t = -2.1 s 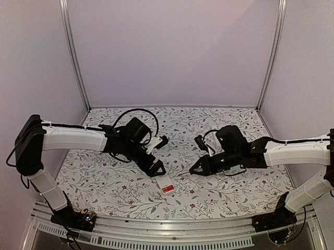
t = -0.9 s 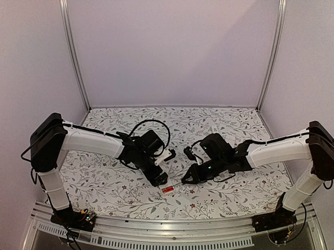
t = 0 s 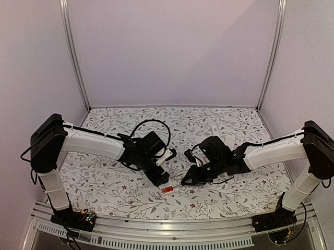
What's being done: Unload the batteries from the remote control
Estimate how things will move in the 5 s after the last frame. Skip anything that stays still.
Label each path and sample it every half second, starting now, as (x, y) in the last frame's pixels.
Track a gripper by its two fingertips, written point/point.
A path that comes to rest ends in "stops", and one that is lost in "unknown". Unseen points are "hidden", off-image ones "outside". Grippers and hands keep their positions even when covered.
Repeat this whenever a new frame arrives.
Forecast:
wide white remote control: (162, 180) (164, 180) (165, 181) (167, 182) stops
red battery: (168, 188) (165, 189) (163, 189) (161, 189) (160, 189) hidden (160, 188) stops
red battery: (168, 191) (165, 191) (163, 191) (160, 190) (158, 190) hidden (158, 189) stops
thin clear-handled screwdriver: (186, 183) (184, 183) (188, 177) (191, 170) (195, 165) (194, 168) (183, 177) (177, 182) (176, 182) (175, 181) (171, 182)
robot's left gripper: (156, 168)/(167, 183) (156, 170)/(169, 182) (157, 177)/(169, 191) (157, 179)/(168, 188) (166, 176)/(178, 188) (149, 179)/(163, 192) (150, 184)/(162, 196) (155, 186)/(162, 194) stops
robot's right gripper: (181, 184)/(183, 184) (180, 184)/(182, 184) (177, 187)/(178, 187) (187, 169)/(188, 170) (194, 165)/(195, 165) (194, 167)/(196, 166) (179, 177)/(181, 176) (174, 183)/(176, 182) (172, 184)/(174, 184) (169, 183)/(171, 182) (168, 182)/(169, 183)

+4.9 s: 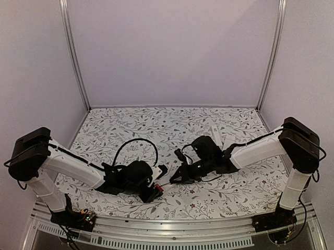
wide white remote control: (169, 182) (170, 184) (174, 188) (182, 189) (183, 190) (184, 192) (184, 192) (184, 192) (185, 192) (185, 193) (184, 195)
red battery: (160, 187) (160, 189) (164, 191) (171, 192) (172, 192) (172, 192) (172, 192) (173, 190) (180, 183) (179, 183) (175, 186)
red battery: (158, 189) (159, 190) (162, 192) (169, 193) (170, 193) (170, 192) (170, 192) (171, 190) (178, 180) (178, 181) (173, 184)
thin clear-handled screwdriver: (174, 181) (171, 182) (180, 180) (186, 179) (184, 186) (184, 185) (183, 184) (184, 183) (189, 175) (197, 179) (195, 181)
robot's left gripper: (155, 187)/(162, 194) (155, 186)/(162, 194) (164, 189)/(169, 198) (166, 187)/(173, 201) (166, 190)/(170, 200) (166, 191)/(170, 199) (166, 191)/(170, 199) (165, 187)/(169, 195) (162, 168)/(169, 175) (164, 170)/(173, 173) (171, 180)/(180, 181)
robot's right gripper: (170, 182)/(171, 182) (165, 181)/(166, 181) (179, 178)/(181, 178) (184, 179)/(185, 179) (182, 186)/(183, 186) (181, 186)/(183, 185) (180, 186)/(182, 186) (181, 184)/(183, 184) (189, 174)/(191, 174) (197, 178)/(199, 178) (192, 183)/(194, 183)

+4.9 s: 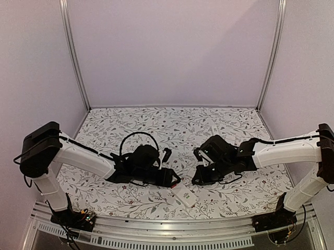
wide white remote control: (184, 195) (183, 194) (180, 195) (176, 197) (174, 197) (175, 196) stops
red battery: (175, 186) (173, 186) (176, 187) (180, 187) (182, 187) (183, 187) (186, 189) (188, 192) stops
red battery: (173, 184) (172, 184) (176, 185) (180, 185) (183, 185) (184, 186) (188, 189) (190, 191) stops
thin clear-handled screwdriver: (195, 181) (197, 181) (198, 181) (198, 180) (201, 177) (205, 174) (205, 176) (203, 183) stops
robot's left gripper: (171, 179)/(180, 180) (166, 179)/(177, 180) (167, 189)/(179, 188) (174, 186)/(185, 186) (171, 180)/(185, 188) (169, 191)/(180, 201) (173, 192)/(178, 202) stops
robot's right gripper: (192, 183)/(194, 182) (195, 182)/(197, 181) (194, 183)/(196, 183) (193, 188)/(195, 188) (202, 172)/(204, 172) (203, 172)/(205, 172) (205, 176)/(206, 176) (201, 185)/(203, 184) (199, 185)/(200, 185) stops

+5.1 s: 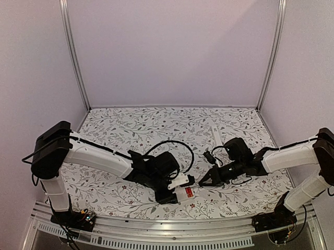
red battery: (188, 193) (188, 193) (188, 193) (188, 193) (188, 193) (188, 192) (187, 192) (188, 192) (188, 192) (188, 192) (189, 200)

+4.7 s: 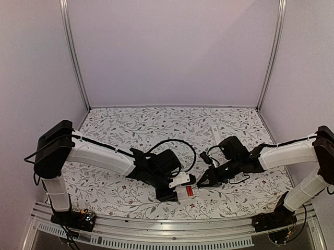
wide white remote control: (178, 194) (178, 193) (177, 188) (176, 184) (176, 184) (176, 184) (176, 184) (175, 184) (168, 183) stops
red battery: (188, 192) (190, 208) (191, 212) (191, 215) stops
red battery: (191, 191) (191, 190) (188, 183) (185, 178) (185, 178) (185, 178) (185, 178) hidden hidden (134, 168) (126, 169)
thin clear-handled screwdriver: (200, 184) (199, 189) (201, 181) (202, 175) (199, 175) (197, 177) (198, 175) (196, 176) (206, 157) (218, 168) (215, 177)
robot's left gripper: (174, 188)/(176, 199) (174, 187)/(176, 198) (171, 183)/(176, 193) (170, 182)/(178, 190) (170, 182)/(178, 190) (170, 182)/(178, 190) (170, 182)/(178, 190) (170, 182)/(177, 190) (158, 162)/(172, 173) (120, 117)/(136, 120) (105, 118)/(121, 119)
robot's right gripper: (198, 185)/(199, 185) (198, 187)/(199, 187) (202, 177)/(204, 177) (200, 176)/(202, 176) (197, 175)/(199, 175) (195, 176)/(197, 176) (195, 175)/(197, 175) (193, 176)/(195, 176) (204, 156)/(206, 157) (217, 168)/(218, 169) (216, 174)/(220, 175)

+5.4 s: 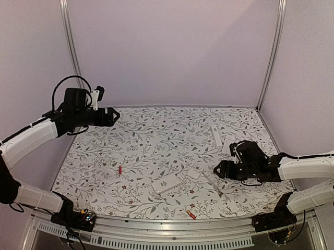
long slim white remote control: (217, 136) (217, 136) (217, 136) (216, 136) (206, 119) (182, 124) (160, 130) (160, 133) (158, 135) (155, 131) (153, 129)
robot's left gripper: (103, 115)/(119, 115) (95, 98)/(112, 99) (93, 100)/(111, 101) (95, 100)/(111, 101) (117, 103)/(127, 110) (144, 119)/(145, 129) (147, 120)/(145, 130) (149, 124)/(147, 130) (149, 127)/(148, 130) (142, 123)/(142, 127) (144, 126)/(145, 132)
robot's right gripper: (215, 169)/(228, 171) (221, 138)/(233, 139) (214, 140)/(224, 139) (216, 142)/(221, 141) (207, 127)/(210, 126) (179, 129)/(180, 126) (169, 141)/(170, 138) (168, 143)/(169, 140) (168, 147)/(169, 144) (181, 129)/(189, 127) (172, 122)/(176, 132)

